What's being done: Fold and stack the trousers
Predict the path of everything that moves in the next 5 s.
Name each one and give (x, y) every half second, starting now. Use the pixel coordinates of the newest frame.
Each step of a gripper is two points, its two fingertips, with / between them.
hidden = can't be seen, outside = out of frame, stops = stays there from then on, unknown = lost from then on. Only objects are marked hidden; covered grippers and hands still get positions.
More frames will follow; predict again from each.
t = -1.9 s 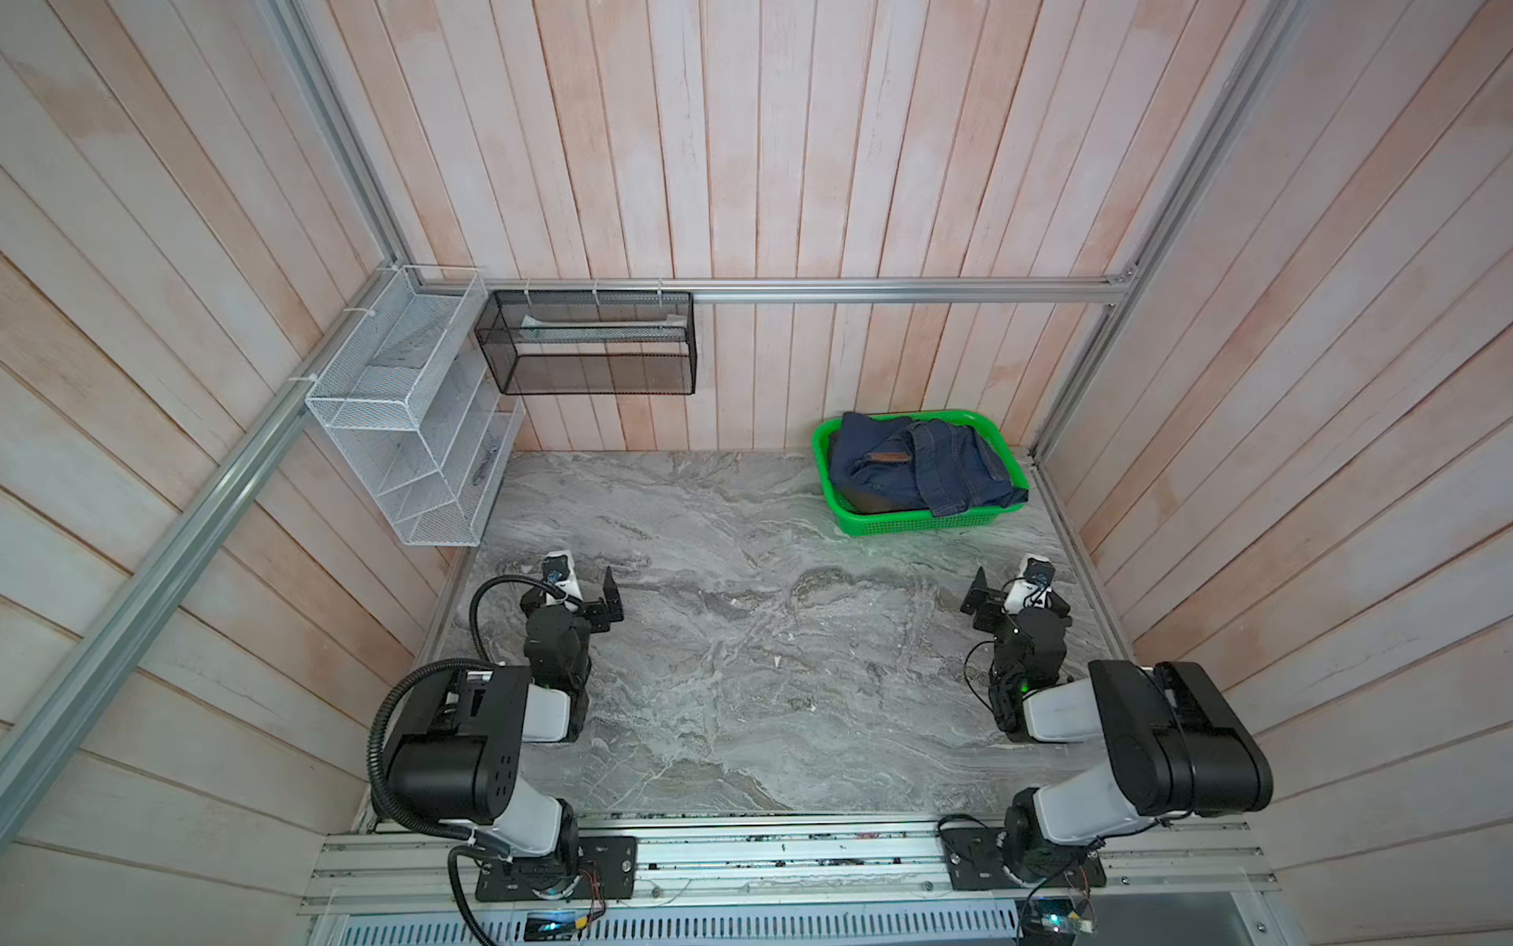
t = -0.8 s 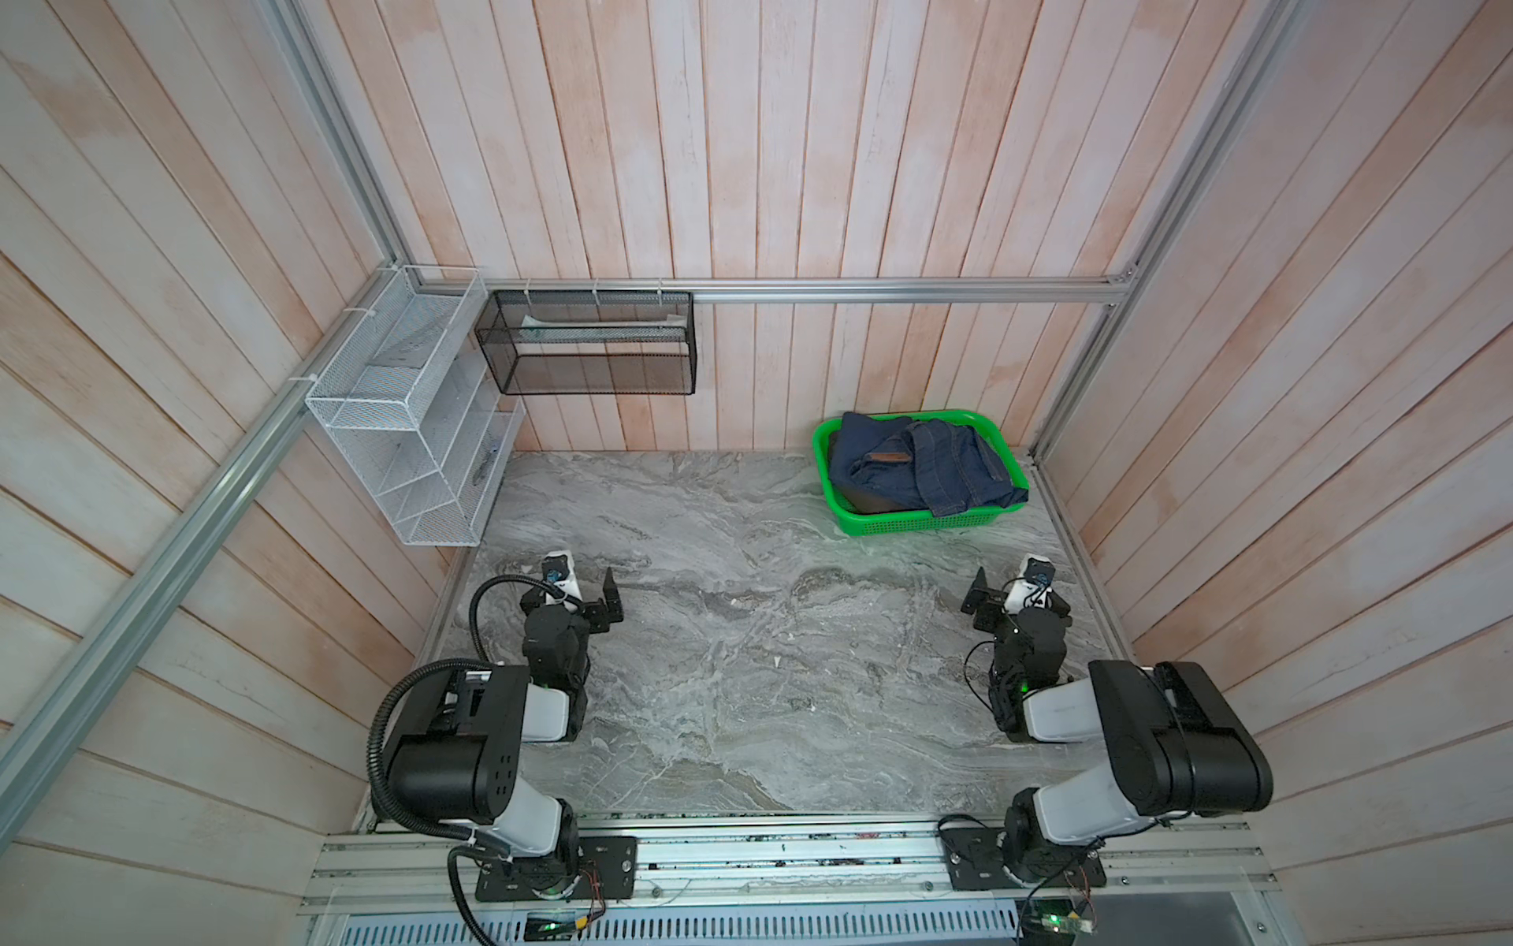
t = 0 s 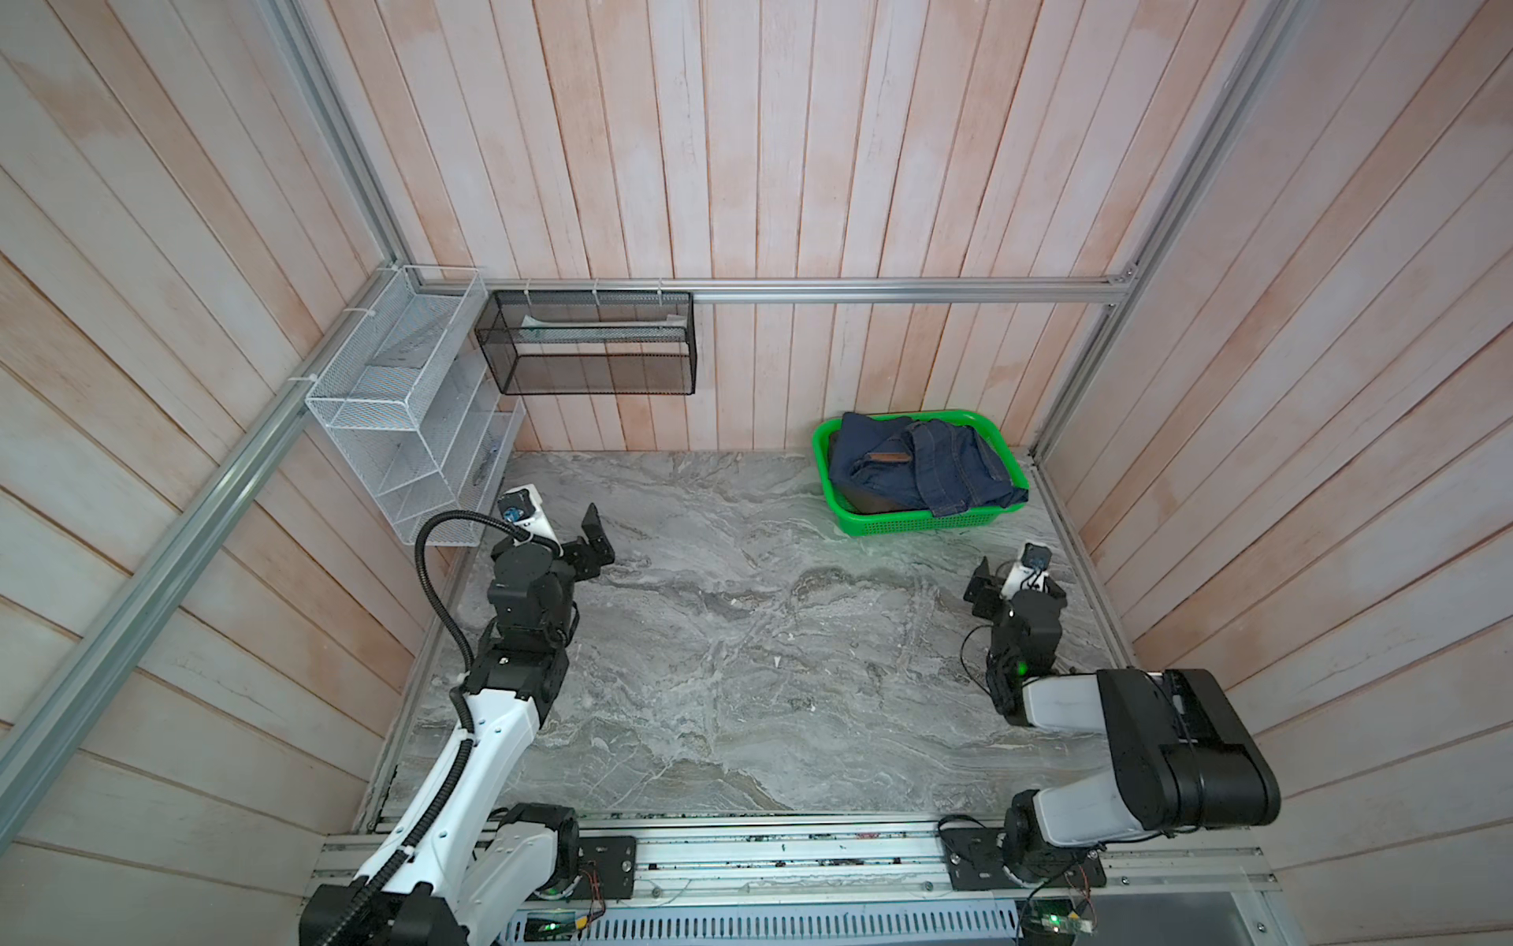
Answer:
blue denim jeans: (924, 464) (924, 464) (924, 464) (921, 464) (914, 460) (916, 374) (921, 380) (936, 547) (942, 632) (938, 657) (924, 661)
robot's left gripper: (531, 524)/(592, 508) (564, 553)/(621, 538) (608, 562)/(664, 551) (608, 565)/(664, 555) (607, 565)/(663, 555) (595, 560)/(653, 547) (619, 571)/(671, 568) (663, 582)/(715, 583) (669, 628)/(721, 626) (714, 694)/(766, 694) (746, 740)/(793, 734)
robot's right gripper: (985, 557)/(1037, 570) (979, 429)/(1018, 448) (878, 433)/(922, 455) (872, 450)/(914, 471) (896, 459)/(896, 459) (919, 301)/(920, 301) (1015, 156)/(1015, 157) (994, 345)/(995, 346) (1081, 551)/(1090, 570) (1097, 548)/(1110, 592) (986, 562)/(1005, 599)

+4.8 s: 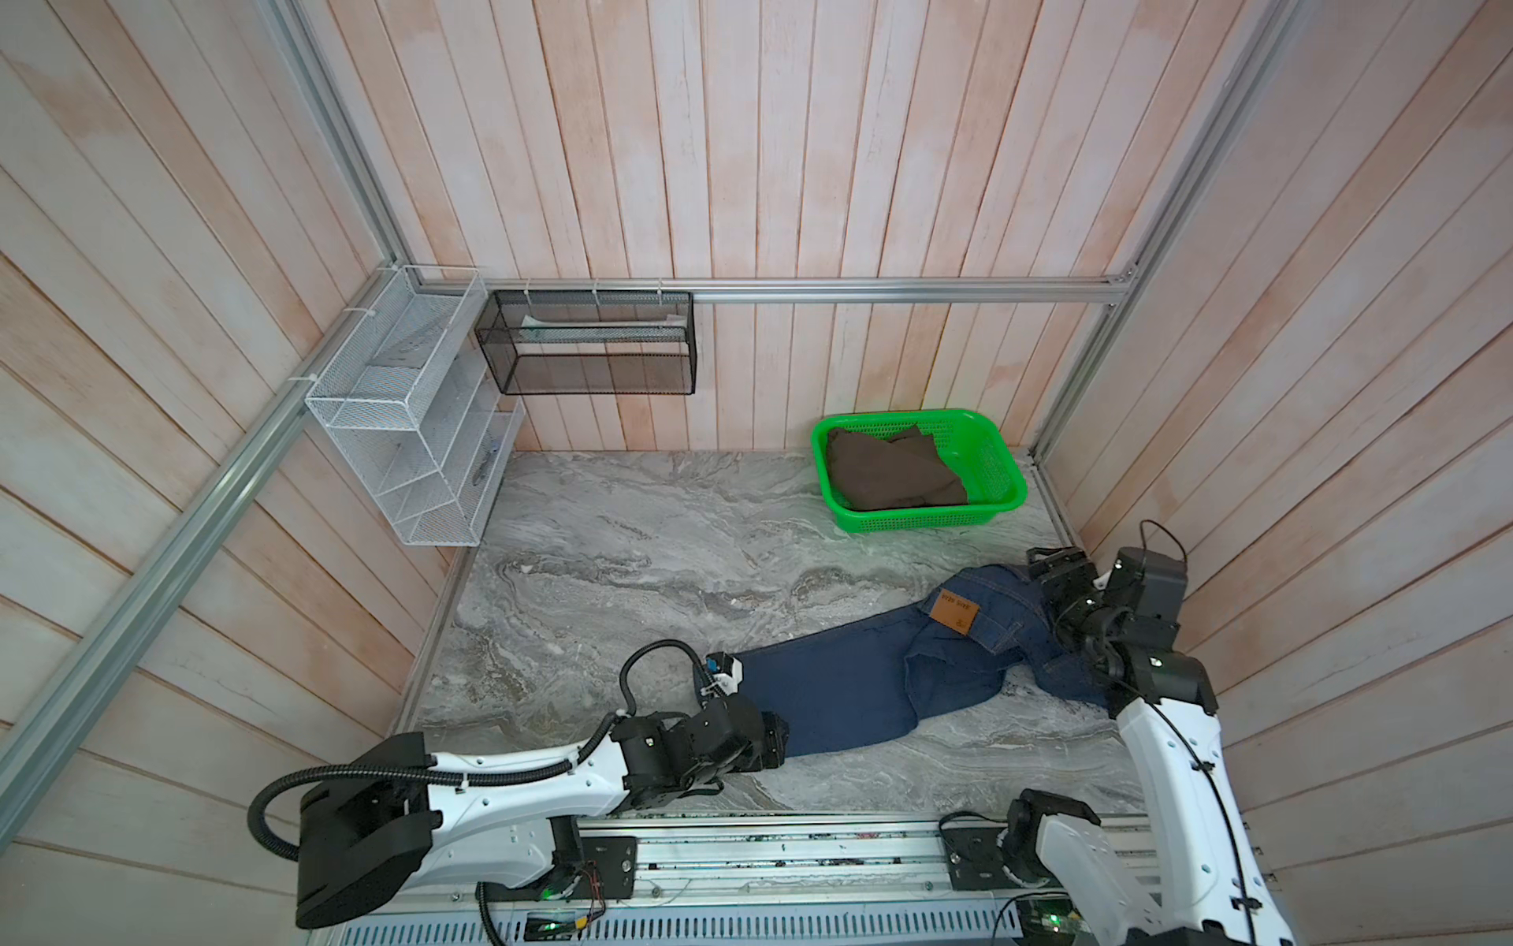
blue denim jeans: (929, 660) (912, 662) (902, 663) (893, 664) (879, 666) (832, 681) (801, 687) (791, 687) (808, 683) stops
robot's left gripper: (738, 733)/(787, 729) (761, 738)/(787, 733) (751, 735)/(793, 725) (755, 734)/(781, 728) (719, 692)/(720, 692) (631, 696)/(632, 695) (622, 694)/(623, 694) (619, 693)/(620, 692) (600, 686)/(601, 685) (583, 690)/(584, 690) (577, 688)/(586, 682)
robot's right gripper: (1032, 552)/(1047, 592) (971, 584)/(993, 620) (972, 587)/(996, 623) (970, 587)/(994, 623) (944, 590)/(970, 623) (839, 599)/(880, 618) (790, 635)/(838, 626) (817, 653)/(852, 638) (892, 594)/(894, 594) (1054, 638)/(1060, 645) (1040, 605)/(1066, 644)

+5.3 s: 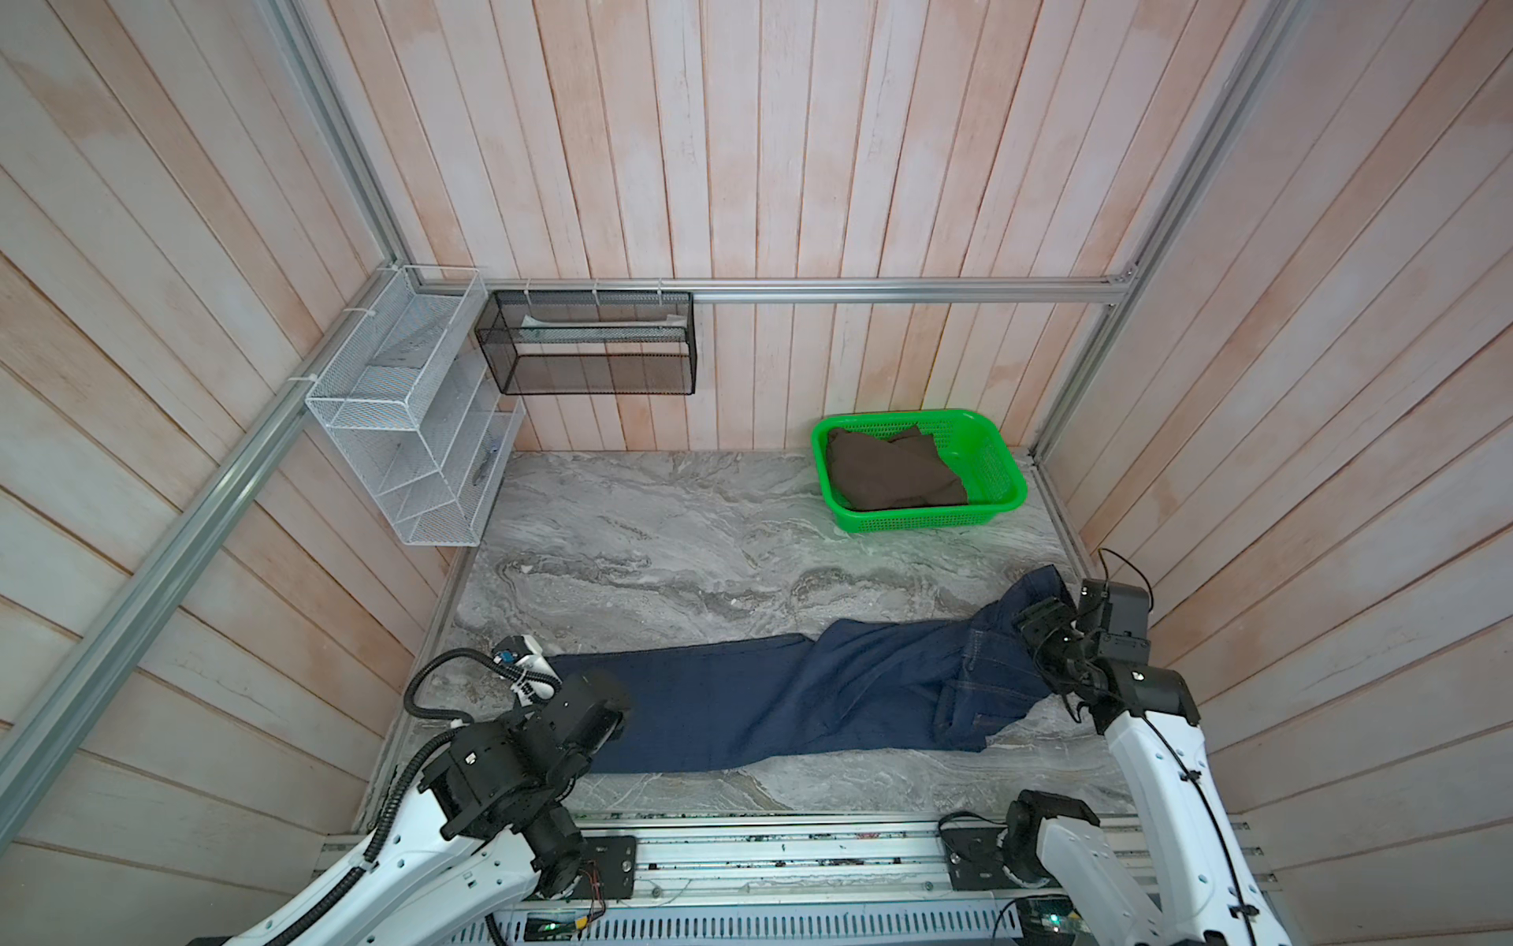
blue denim jeans: (806, 691) (804, 691) (804, 691) (813, 691) (835, 695) stops
robot's left gripper: (576, 688)/(588, 679) (647, 711)/(674, 697) (691, 711)/(721, 697) (693, 706)/(723, 692) (693, 707)/(723, 692) (683, 705)/(716, 689) (668, 706)/(701, 688) (651, 710)/(686, 691) (643, 710)/(679, 690) (636, 704)/(670, 682) (626, 711)/(660, 688)
robot's right gripper: (1019, 613)/(1041, 650) (1016, 637)/(1032, 675) (927, 624)/(952, 653) (966, 654)/(994, 692) (1031, 651)/(1052, 694) (1018, 592)/(1043, 639) (1033, 588)/(1057, 630) (1067, 611)/(1067, 612) (1049, 576)/(1067, 624) (1033, 576)/(1048, 618) (1065, 580)/(1065, 581)

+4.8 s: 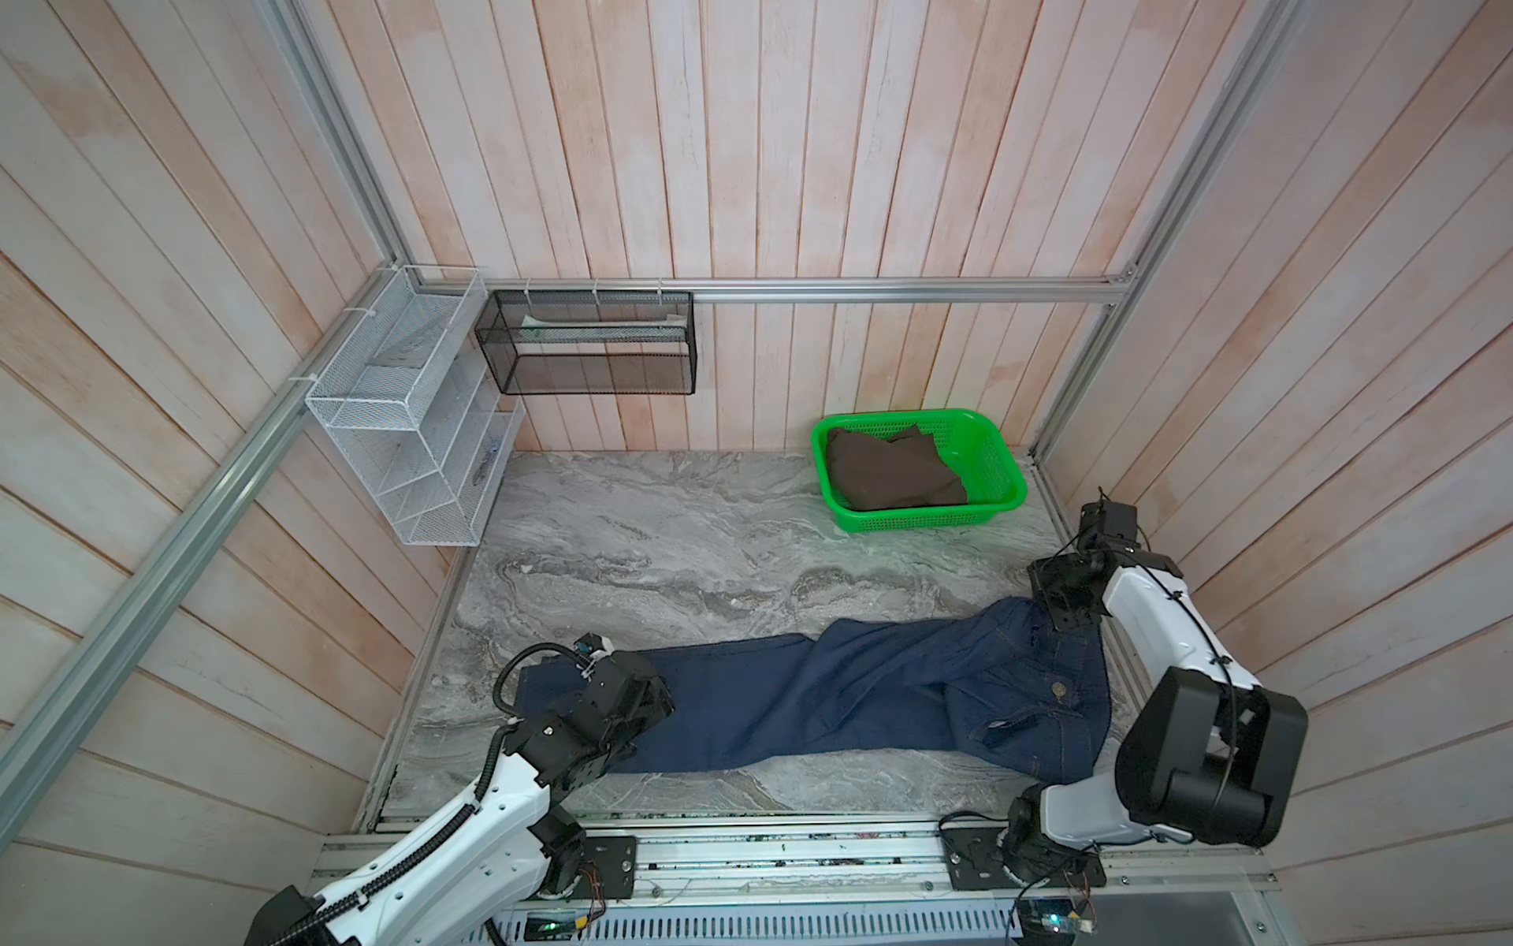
blue denim jeans: (835, 698) (841, 694) (848, 690) (857, 688) (860, 687) (862, 685) (855, 682) (845, 684) (849, 677) (852, 655) (845, 640)
robot's left gripper: (632, 705)/(666, 684) (608, 727)/(634, 693) (581, 773)/(603, 730) (582, 774)/(604, 728) (618, 764)/(638, 725) (624, 750)/(625, 750) (600, 698)/(601, 698) (545, 624)/(545, 624) (550, 598)/(550, 597) (583, 545)/(583, 544) (592, 529)/(592, 529)
robot's right gripper: (1037, 599)/(1037, 599) (1086, 606)/(1086, 607) (1097, 629)/(1097, 629) (1126, 631)/(1126, 631) (1120, 614)/(1120, 615) (1117, 612)/(1117, 612) (1111, 608)/(1111, 609) (1088, 624)/(1088, 624) (1080, 607)/(1080, 607) (1035, 557)/(1035, 558) (1016, 537)/(1016, 537)

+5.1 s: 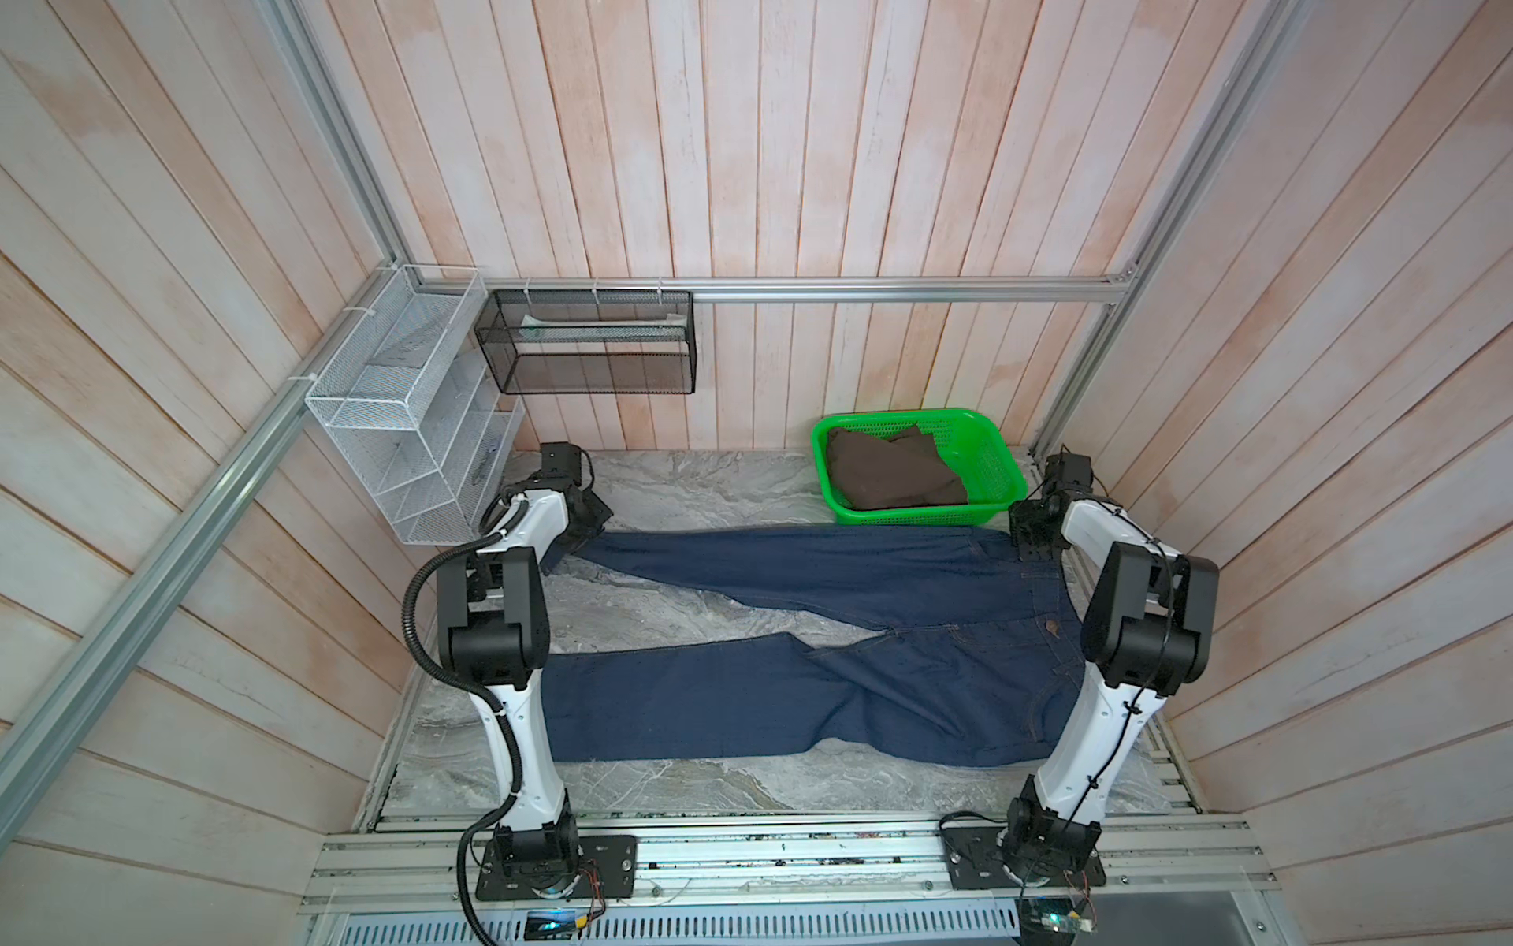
robot's left gripper: (593, 530)/(594, 530) (569, 527)/(586, 511) (551, 552)/(577, 528) (549, 607)/(574, 577) (600, 692)/(606, 685) (581, 719)/(596, 702) (553, 713)/(568, 694) (559, 713)/(587, 680) (563, 701)/(589, 669) (561, 713)/(579, 684) (565, 703)/(591, 666)
robot's right gripper: (1015, 538)/(1015, 538) (1019, 506)/(1024, 536) (989, 530)/(1000, 563) (947, 577)/(968, 607) (974, 616)/(998, 648) (1002, 624)/(1025, 661) (1017, 674)/(1034, 715) (1075, 713)/(1086, 753) (998, 656)/(1012, 689) (1021, 676)/(1035, 712) (1005, 642)/(1019, 674)

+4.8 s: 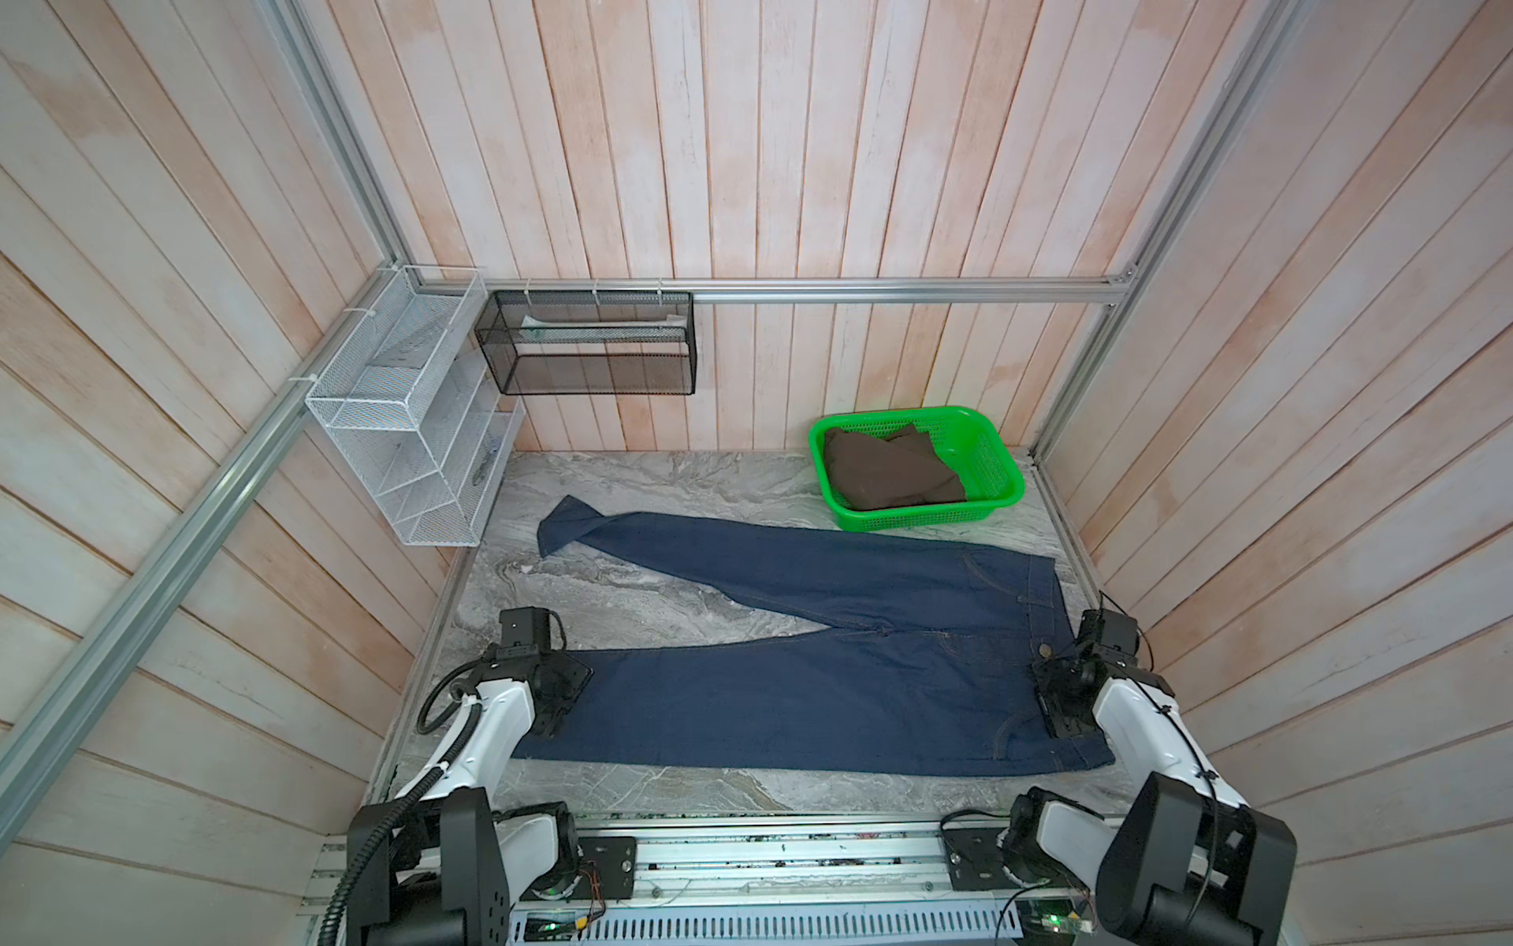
blue denim jeans: (837, 650) (837, 650) (845, 656) (880, 679) stops
robot's left gripper: (560, 711)/(582, 677) (557, 679)/(583, 642) (532, 667)/(563, 627) (539, 643)/(570, 607) (598, 593)/(625, 562) (610, 560)/(630, 535) (619, 539)/(622, 534) (621, 533)/(621, 533) (612, 522)/(612, 522) (590, 533)/(590, 533) (632, 530)/(632, 530)
robot's right gripper: (1036, 682)/(1049, 717) (962, 609)/(981, 644) (982, 620)/(1005, 659) (1022, 643)/(1048, 681) (965, 595)/(993, 627) stops

